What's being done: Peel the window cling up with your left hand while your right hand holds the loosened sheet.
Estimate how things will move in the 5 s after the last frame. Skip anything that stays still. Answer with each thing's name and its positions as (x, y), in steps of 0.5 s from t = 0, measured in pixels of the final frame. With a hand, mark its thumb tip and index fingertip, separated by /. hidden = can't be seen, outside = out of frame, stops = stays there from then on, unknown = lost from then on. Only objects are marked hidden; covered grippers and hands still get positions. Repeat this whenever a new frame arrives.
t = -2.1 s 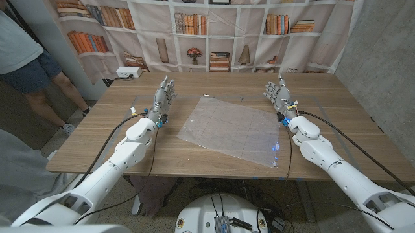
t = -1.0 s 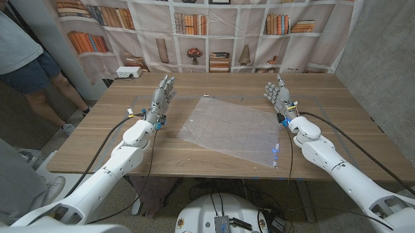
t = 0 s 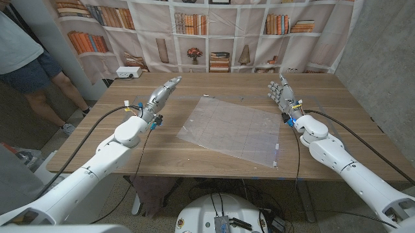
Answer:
left robot hand: (179, 78)/(181, 76) (184, 81)/(184, 78) (187, 86)/(186, 79) (186, 96)/(188, 85) (186, 102)/(191, 90) (186, 105)/(194, 93) (187, 109)/(195, 97) (186, 114)/(193, 102) (185, 121)/(193, 108) (182, 123)/(198, 104) (180, 128)/(194, 110)

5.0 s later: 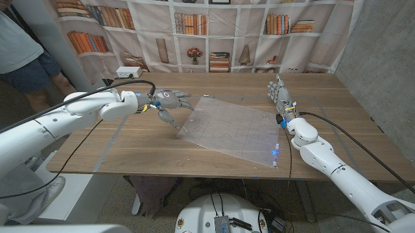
left robot hand: (180, 128)/(194, 110) (179, 131)/(194, 115) (178, 133)/(193, 121) (178, 135)/(194, 125) (180, 134)/(186, 132) (183, 133)/(185, 133) (187, 131)/(189, 132) (191, 128)/(193, 129) (192, 127)/(194, 128) (195, 123)/(197, 124) (197, 119)/(199, 119)

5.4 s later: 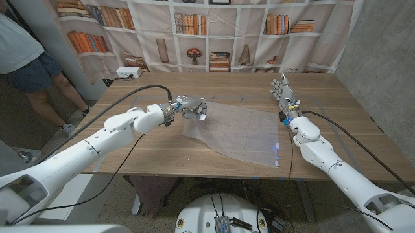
translucent window cling sheet: (236, 130) (239, 128) (243, 127) (245, 125) (247, 122) (248, 119) (246, 119) stops
left robot hand: (199, 115)/(202, 115) (201, 107)/(204, 106) (205, 101)/(207, 99) (209, 96)/(212, 93) (213, 91)/(215, 88) (217, 87)/(219, 82) (217, 87)/(219, 83) (213, 90)/(215, 85) stops
right robot hand: (283, 73)/(274, 80) (283, 73)/(274, 80) (283, 73)/(274, 80) (283, 73)/(274, 80) (283, 73)/(274, 80) (283, 73)/(274, 80) (284, 72)/(276, 78) (286, 70)/(278, 76) (281, 67)/(274, 73) (276, 63)/(271, 70) (268, 64)/(268, 65)

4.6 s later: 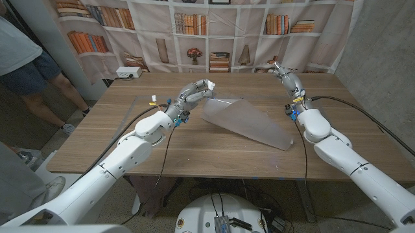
translucent window cling sheet: (245, 119) (245, 118) (244, 117) (241, 115) (239, 112) (237, 109) stops
left robot hand: (211, 93)/(212, 88) (211, 91)/(212, 86) (210, 89)/(212, 84) (208, 87)/(209, 82) (205, 84)/(207, 80) (205, 82)/(206, 78) stops
right robot hand: (275, 63)/(270, 69) (267, 65)/(267, 63) (259, 66)/(264, 58) (252, 68)/(259, 56) (247, 73)/(252, 54) (240, 77)/(243, 55) (233, 81)/(234, 57) (230, 85)/(229, 60) (230, 86)/(227, 60) (229, 88)/(225, 60) (228, 89)/(223, 61)

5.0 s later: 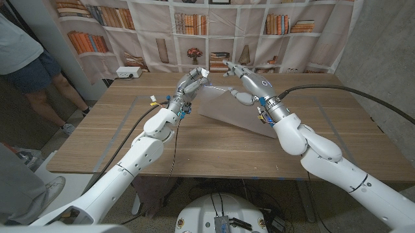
right robot hand: (228, 89)/(223, 61) (228, 90)/(222, 63) (228, 92)/(220, 65) (227, 92)/(219, 67) (230, 92)/(219, 68) (230, 94)/(219, 70) stops

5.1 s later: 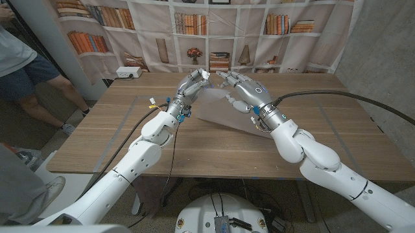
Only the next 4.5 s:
left robot hand: (207, 82)/(206, 77) (208, 83)/(207, 78) (208, 83)/(206, 78) (208, 82)/(206, 78) (208, 82)/(205, 77) (207, 82)/(207, 75) (207, 81)/(210, 72) (209, 80)/(212, 73) (210, 81)/(213, 76) (211, 82)/(214, 78)

